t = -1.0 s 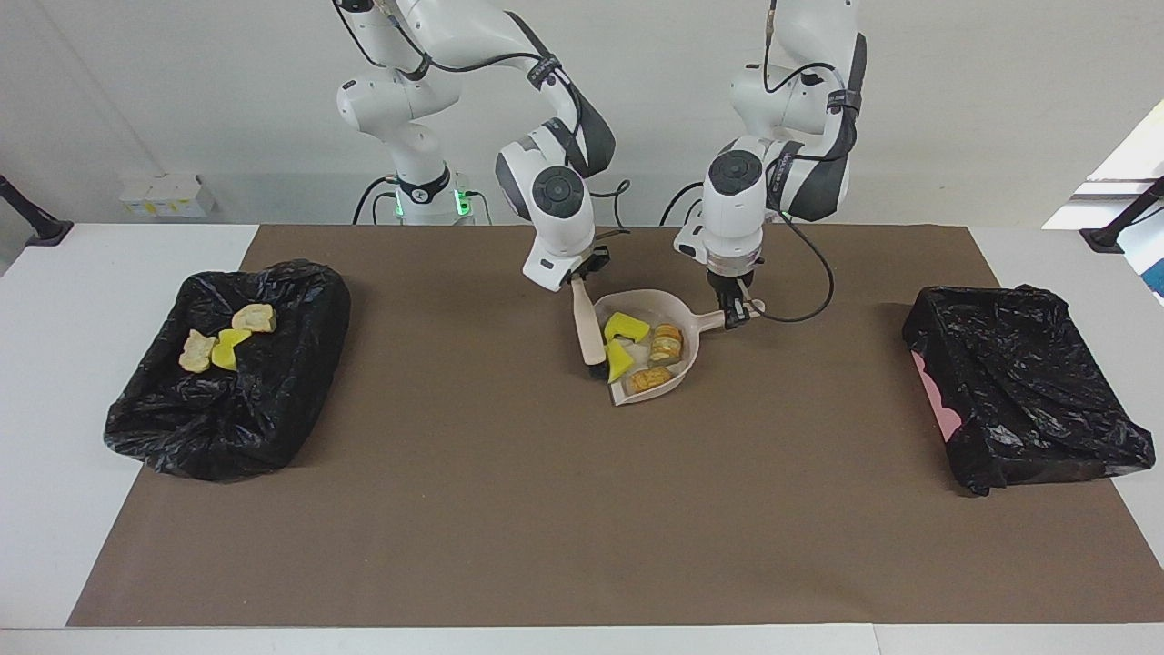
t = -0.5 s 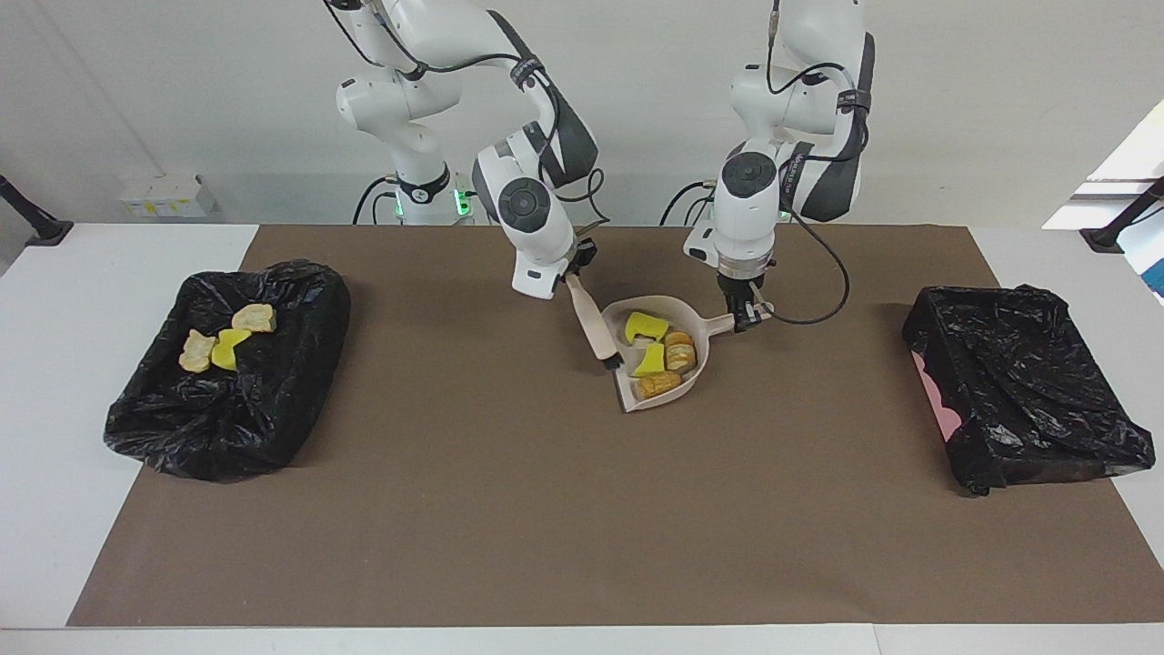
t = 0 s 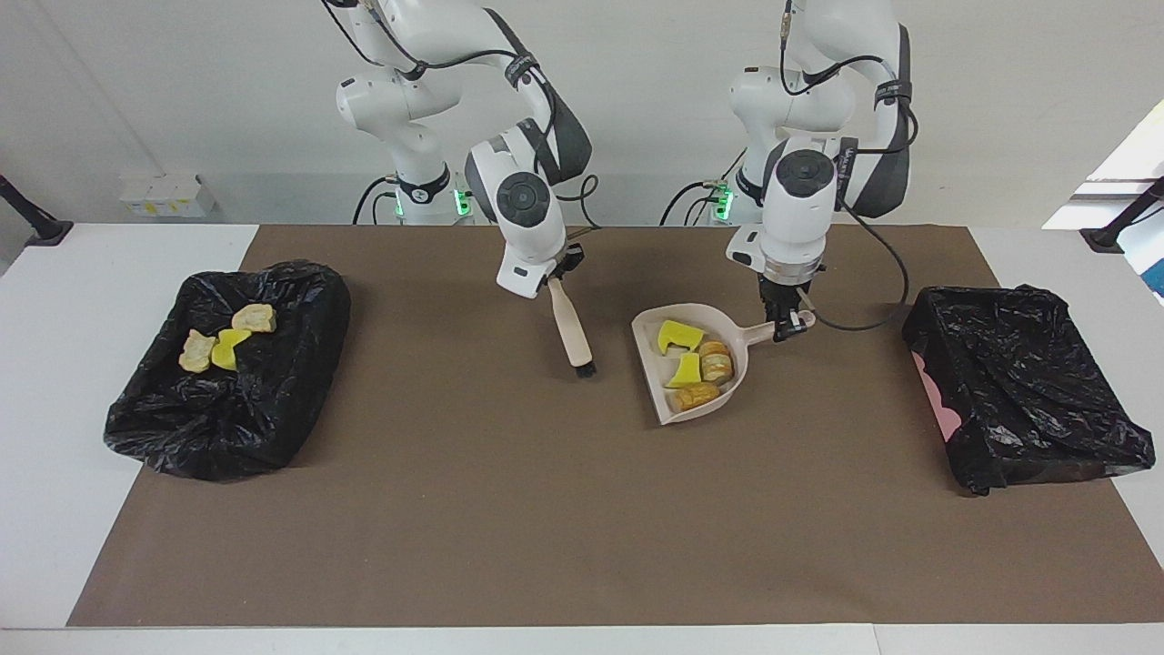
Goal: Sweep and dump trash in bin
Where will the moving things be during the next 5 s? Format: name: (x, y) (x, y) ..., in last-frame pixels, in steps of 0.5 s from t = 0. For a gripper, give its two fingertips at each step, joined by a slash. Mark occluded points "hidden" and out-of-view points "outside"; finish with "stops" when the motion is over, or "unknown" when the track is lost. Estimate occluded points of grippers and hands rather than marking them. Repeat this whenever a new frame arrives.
beige hand brush: (569, 326) (619, 276) stops
beige dustpan: (702, 357) (875, 318) (981, 300) (1058, 299) (1092, 316) (1104, 308) (1107, 294) (1098, 284) (1018, 313) (871, 361) (779, 379)
large yellow sponge piece: (680, 335) (850, 294) (945, 277) (1014, 278) (1040, 293) (1047, 287) (1035, 293) (997, 301) stops
small yellow sponge piece: (686, 371) (864, 330) (977, 309) (1054, 308) (1055, 335) (1001, 348) (979, 347) stops
striped croissant piece: (715, 362) (893, 321) (1001, 296) (1077, 293) (1083, 314) (1040, 327) (1007, 333) (997, 333) stops
brown bread roll: (695, 395) (884, 358) (1011, 333) (1090, 332) (1086, 358) (1047, 372) (1050, 392) (1060, 402) stops
robot's left gripper: (809, 324)/(816, 337) (962, 284)/(974, 297) (1074, 239)/(1092, 250) (1151, 237)/outside outside outside outside outside (1060, 244)/(1080, 253) (907, 276)/(927, 284) (786, 294)/(805, 298)
robot's right gripper: (562, 273)/(574, 270) (608, 239)/(619, 238) (613, 248)/(625, 247) (599, 249)/(642, 249) (540, 251)/(592, 249) (440, 283)/(497, 274) (334, 289)/(396, 286) (283, 272)/(346, 274) (275, 250)/(337, 254) (276, 241)/(339, 244) (276, 241)/(339, 244)

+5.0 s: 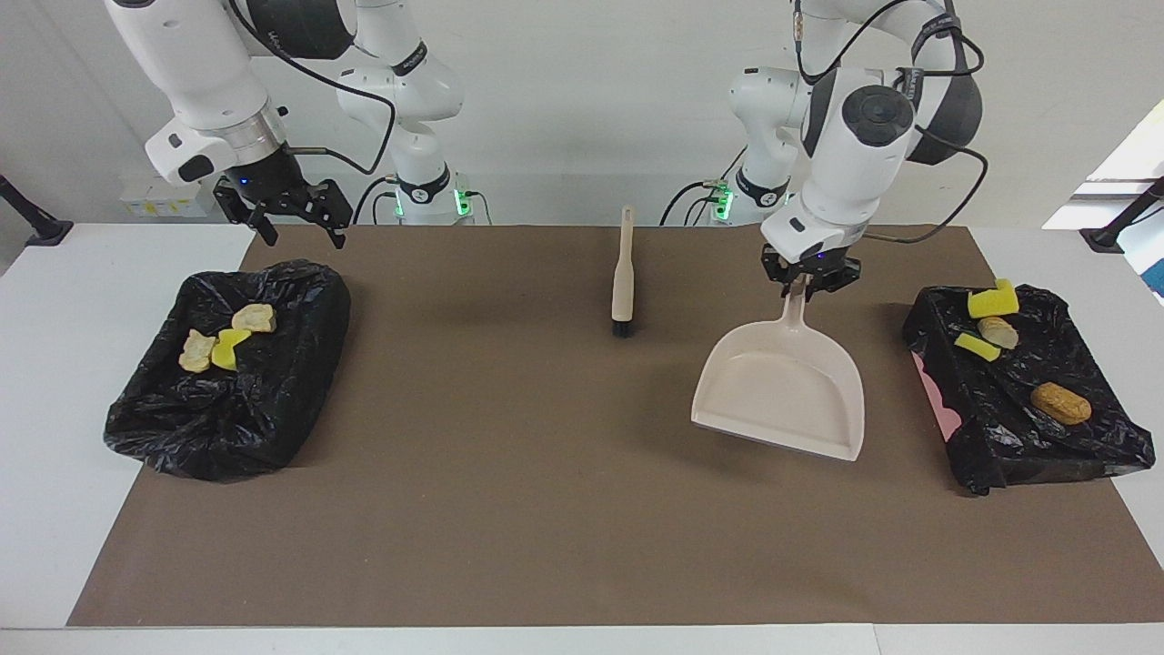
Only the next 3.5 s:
beige dustpan: (780, 378) (702, 412) (658, 436) (641, 452) stops
robot's left gripper: (788, 294)/(807, 297) (668, 342)/(685, 342) (619, 374)/(635, 374) (617, 379)/(658, 376) (696, 366)/(749, 363) (834, 291)/(895, 296) (899, 225)/(967, 232) (900, 226)/(969, 235)

